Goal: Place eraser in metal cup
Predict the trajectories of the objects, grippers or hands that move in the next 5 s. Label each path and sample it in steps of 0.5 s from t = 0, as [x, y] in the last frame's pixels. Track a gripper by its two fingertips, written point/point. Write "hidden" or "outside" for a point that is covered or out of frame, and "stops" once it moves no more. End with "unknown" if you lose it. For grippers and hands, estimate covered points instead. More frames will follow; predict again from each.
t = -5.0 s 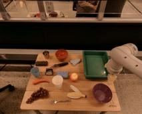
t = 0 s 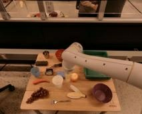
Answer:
robot's right gripper: [67, 81]/[62, 66] [63, 80]/[58, 65] [60, 78]/[55, 64] [57, 78]/[51, 63] [54, 76]/[49, 64] [53, 73]/[51, 67] [52, 70]/[51, 68] [51, 69]/[50, 68] [50, 68]/[50, 67] [50, 69]/[49, 68] [51, 71]/[48, 65]

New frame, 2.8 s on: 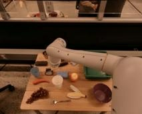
robot's right gripper: [53, 71]/[51, 67] [51, 70]/[50, 68] [50, 69]/[49, 68] [50, 68]/[49, 67] [50, 70]/[48, 66] [53, 73]/[47, 63] stops

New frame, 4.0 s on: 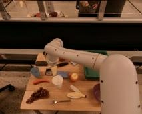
robot's right gripper: [53, 74]/[46, 62] [53, 74]/[46, 62] [53, 74]/[46, 62] [53, 74]/[46, 62] [53, 74]/[46, 62] [52, 72]/[47, 63] [52, 71]/[47, 63] [50, 69]/[48, 66] [51, 70]/[47, 65] [51, 73]/[45, 62] [51, 72]/[44, 61]

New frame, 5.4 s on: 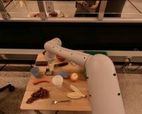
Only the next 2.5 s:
robot's right gripper: [50, 70]/[44, 59] [49, 69]/[44, 58] [47, 68]/[42, 57] [46, 68]/[40, 57] [45, 67]/[39, 56] [44, 67]/[38, 56]

